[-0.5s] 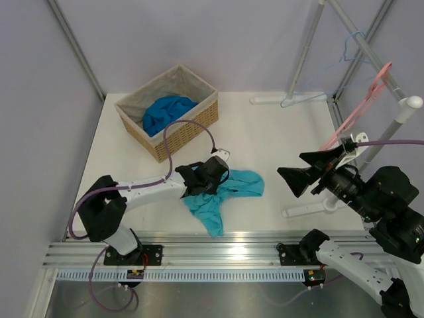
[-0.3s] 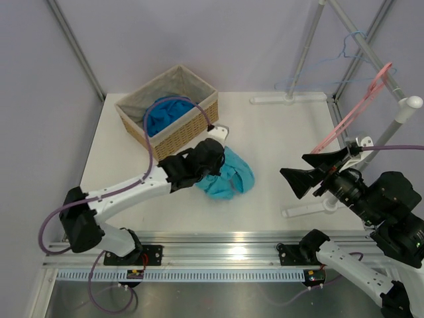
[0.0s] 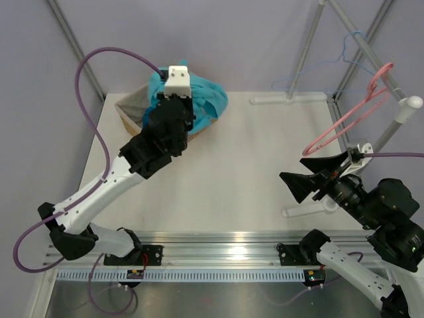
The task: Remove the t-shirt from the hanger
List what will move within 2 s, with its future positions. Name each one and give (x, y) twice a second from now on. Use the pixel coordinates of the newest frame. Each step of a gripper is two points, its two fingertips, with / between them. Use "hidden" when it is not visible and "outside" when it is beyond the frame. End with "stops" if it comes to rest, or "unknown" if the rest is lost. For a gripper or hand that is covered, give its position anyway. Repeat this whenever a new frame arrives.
teal t-shirt: (191, 97) (159, 77) (167, 91) (175, 108) (174, 108)
pink plastic hanger: (349, 117) (352, 114) (357, 108) (360, 108) (361, 107)
robot's left gripper: (180, 92)/(181, 92) (152, 58)/(154, 58) (165, 78)/(167, 78) (160, 93)/(184, 94) (180, 134)/(204, 142)
robot's right gripper: (281, 172)/(300, 158) (275, 180)/(292, 166) (277, 182)/(293, 168) (282, 180)/(299, 167) (254, 156)/(276, 152)

